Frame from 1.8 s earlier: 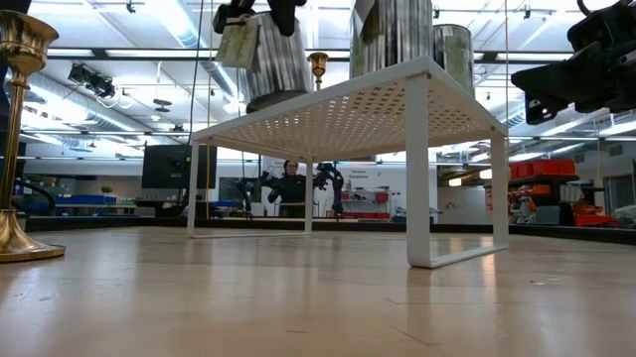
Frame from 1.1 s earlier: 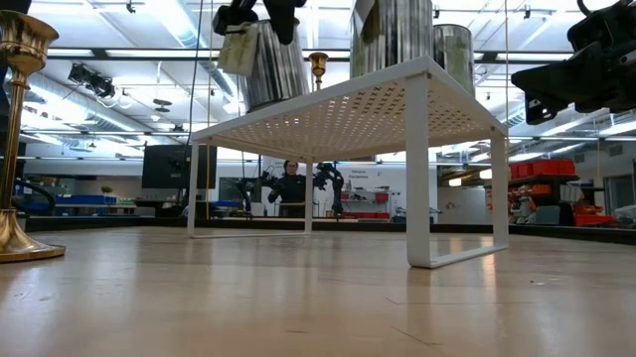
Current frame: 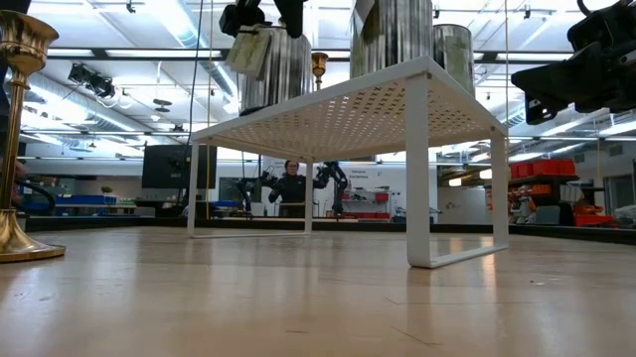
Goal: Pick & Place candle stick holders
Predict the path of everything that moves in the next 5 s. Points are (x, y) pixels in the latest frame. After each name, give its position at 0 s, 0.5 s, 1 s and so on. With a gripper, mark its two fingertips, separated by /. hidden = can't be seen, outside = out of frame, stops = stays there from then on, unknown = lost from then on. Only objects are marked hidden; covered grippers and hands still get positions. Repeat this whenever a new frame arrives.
robot's left gripper: (270, 69)/(300, 34) (267, 69)/(297, 32) (270, 40)/outside (265, 16)/outside (238, 15)/outside (242, 20)/(239, 7) (252, 23)/(249, 14) (244, 24)/(244, 22) (245, 25)/(245, 24) (243, 21)/(243, 21) (227, 31)/(227, 31)

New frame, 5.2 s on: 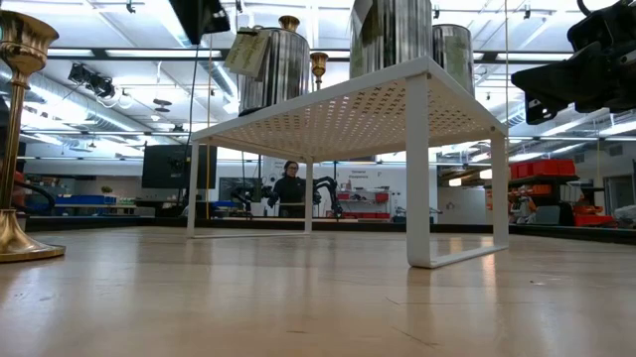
silver cylindrical candle holder with tag: (274, 72) (274, 72) (274, 72) (297, 71) (321, 71) (334, 71) (343, 71) (344, 71) (349, 72) (358, 73) (361, 73)
robot's left gripper: (199, 43)/(199, 43) (210, 68)/(210, 68) (227, 75)/(227, 75) (263, 54)/(263, 54) (281, 57)/(281, 57) (302, 57)/(302, 57) (312, 46)/(312, 46) (311, 57)/(311, 57) (313, 63)/(313, 63) (329, 61)/(329, 61) (315, 68)/(315, 68)

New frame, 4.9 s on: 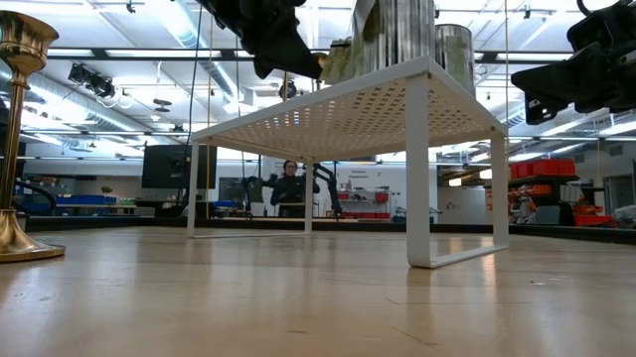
robot's left gripper: (320, 70)/(320, 70) (291, 45)/(291, 45) (255, 38)/(255, 38) (209, 17)/(209, 17) (155, 44)/(155, 44) (124, 65)/(124, 65) (97, 71)/(97, 71) (95, 74)/(95, 74) (77, 108)/(76, 108) (69, 125)/(68, 124) (64, 132)/(63, 131)

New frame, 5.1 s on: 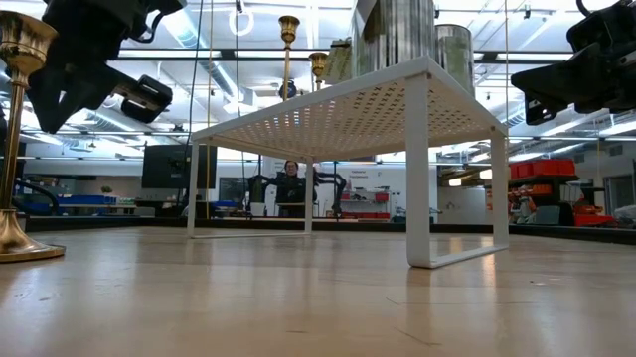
robot's left gripper: (59, 129)/(58, 129) (70, 151)/(69, 150) (76, 114)/(74, 113) (48, 107)/(47, 106) (65, 50)/(63, 49) (87, 3)/outside (93, 10)/outside (86, 29)/outside (91, 47)/outside (104, 73)/outside (94, 69)/outside

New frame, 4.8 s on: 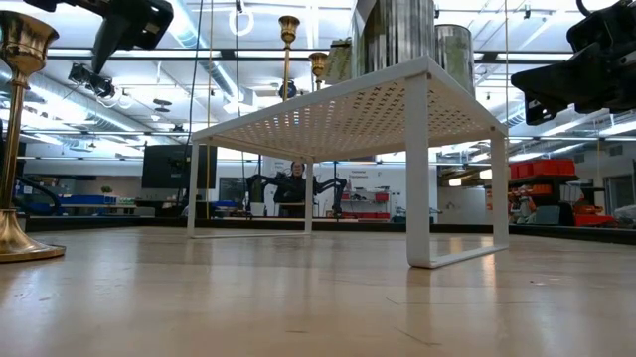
tall brass candlestick holder: (17, 137) (17, 137) (18, 137) (17, 137) (17, 137) (20, 129) (23, 118) (44, 99) (77, 73) (110, 47) (143, 28)
robot's left gripper: (100, 71)/outside (89, 67)/outside (78, 63)/outside (61, 56)/outside (61, 56)/outside (61, 56)/outside (58, 53)/outside (69, 25)/outside (113, 3)/outside outside outside

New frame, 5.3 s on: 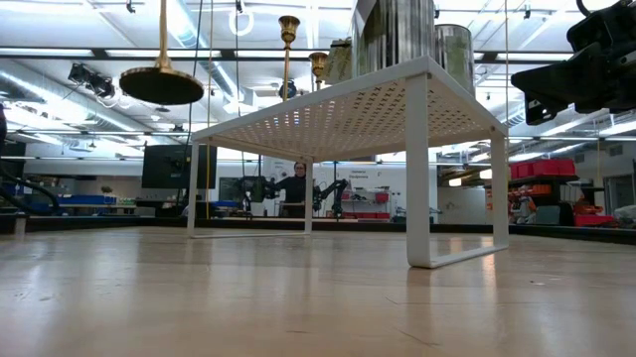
tall brass candlestick holder: (163, 18) (210, 22) (240, 42) (243, 56) (243, 60) (244, 63) (241, 68) (235, 72) (241, 71) stops
robot's left gripper: outside outside outside (257, 16)/outside (254, 20)/(249, 2) (253, 24)/(250, 6) (244, 35)/(242, 20) (245, 35)/(243, 19) (249, 33)/(248, 17) (249, 31)/(248, 15) (252, 38)/(251, 22)

